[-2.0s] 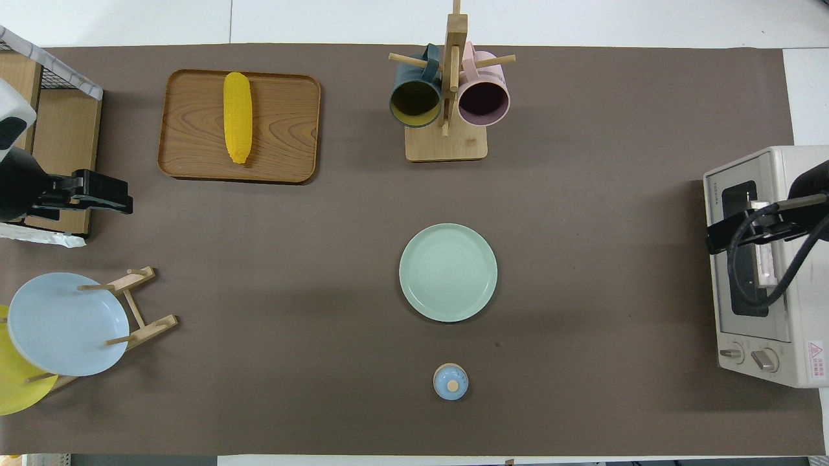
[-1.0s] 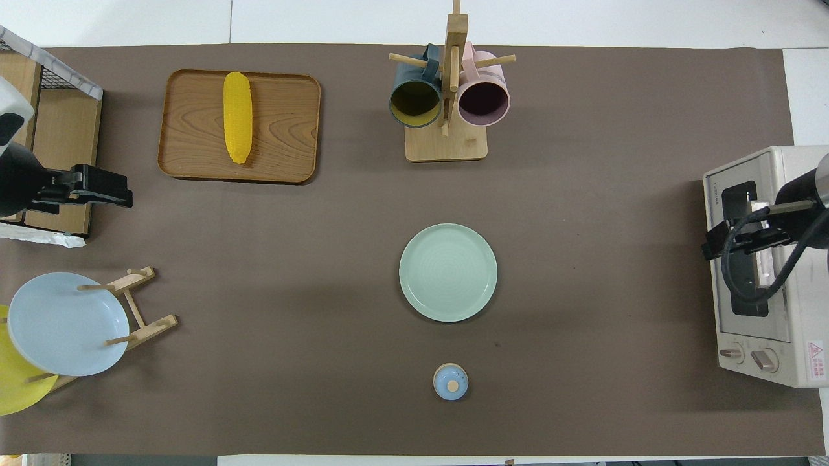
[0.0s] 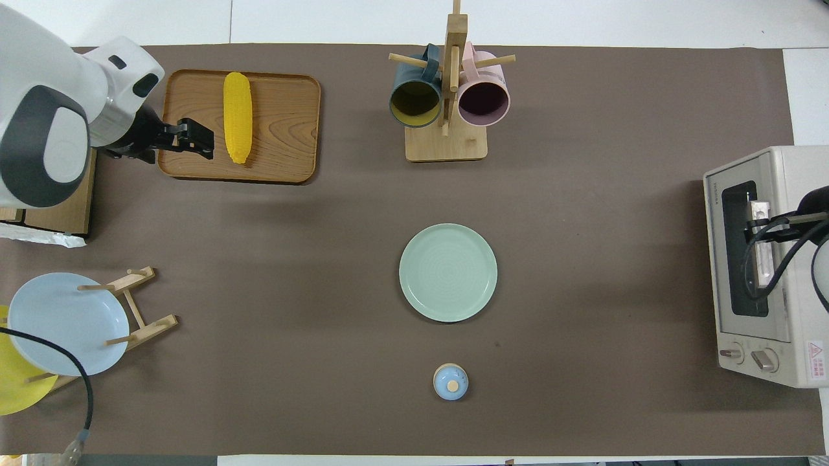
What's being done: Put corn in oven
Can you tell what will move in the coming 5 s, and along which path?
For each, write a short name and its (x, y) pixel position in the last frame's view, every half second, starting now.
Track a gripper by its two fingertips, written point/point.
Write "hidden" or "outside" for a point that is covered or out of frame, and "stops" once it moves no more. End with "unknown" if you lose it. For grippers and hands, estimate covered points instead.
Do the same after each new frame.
yellow corn cob: (237, 116) (237, 116) (237, 116) (237, 116) (237, 116) (240, 116) (282, 161) (372, 241) (439, 272) (455, 275) (451, 272)
toaster oven door: (745, 247) (745, 247) (745, 247) (743, 247) (727, 248) (695, 251) (680, 253) (674, 254) stops
robot's left gripper: (206, 150)/(152, 155) (249, 123)/(203, 126) (252, 109)/(208, 113) (253, 104)/(210, 107) (250, 104)/(223, 106) (247, 96)/(221, 100) (282, 136)/(251, 144) (396, 222)/(366, 229) (459, 248)/(430, 254) (466, 252)/(439, 257) (453, 245)/(406, 251)
robot's right gripper: (751, 236)/(751, 236) (761, 239)/(761, 239) (759, 242)/(759, 242) (756, 242)/(755, 242) (722, 243)/(721, 243) (655, 246)/(655, 246) (632, 247)/(631, 248) (623, 251)/(623, 251) (616, 257)/(615, 257) (598, 242)/(585, 244) (631, 225)/(585, 232)

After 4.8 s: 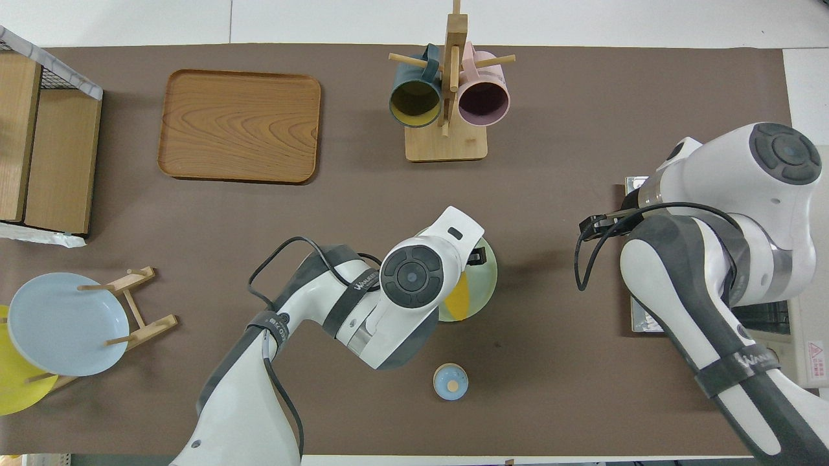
yellow corn cob: (451, 272) (451, 272) (451, 272) (451, 272) (451, 272) (459, 267) (479, 249) hidden hidden hidden hidden
pale green plate: (448, 272) (448, 272) (448, 272) (448, 272) (448, 272) (456, 268) (473, 250) hidden hidden hidden (742, 246)
robot's left gripper: (467, 252)/(424, 258) (360, 205)/(307, 215) (207, 175)/(148, 187) (124, 212)/(54, 220) (115, 229)/(43, 236) (115, 220)/(45, 228) (114, 215)/(44, 222) (113, 215)/(42, 222) (114, 214)/(43, 221) (117, 194)/(47, 201) (108, 199)/(37, 206)
robot's right gripper: (619, 229)/(586, 235) (607, 227)/(557, 235) (478, 248)/(424, 255) (424, 257)/(384, 264) (417, 263)/(393, 267) (410, 272)/(406, 273) (435, 254)/(434, 255) (537, 224)/(536, 224) (654, 231)/(653, 231) (683, 256)/(682, 256) (703, 257)/(701, 257)

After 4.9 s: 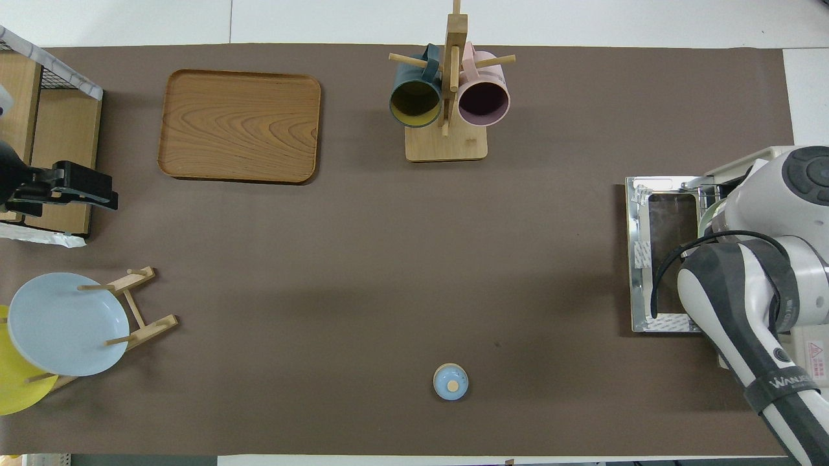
yellow corn cob: hidden (729, 246) hidden (751, 256) (751, 256) (751, 256) (751, 256) hidden hidden hidden hidden
pale green plate: (744, 246) (735, 247) hidden (744, 251) (744, 251) (744, 251) (744, 251) hidden (777, 251) stops
toaster oven door: (672, 254) (672, 254) (672, 254) (672, 254) (672, 254) (673, 254) (685, 252) (721, 248) (745, 247) stops
robot's right gripper: (704, 256)/(702, 256) (707, 260)/(690, 265) (677, 248)/(654, 254) (609, 252)/(609, 252) (603, 258)/(603, 259) (618, 263)/(618, 263) (632, 261)/(632, 262) (736, 255)/(735, 255) (768, 254)/(767, 254) (799, 227)/(755, 242) (821, 226)/(752, 242)

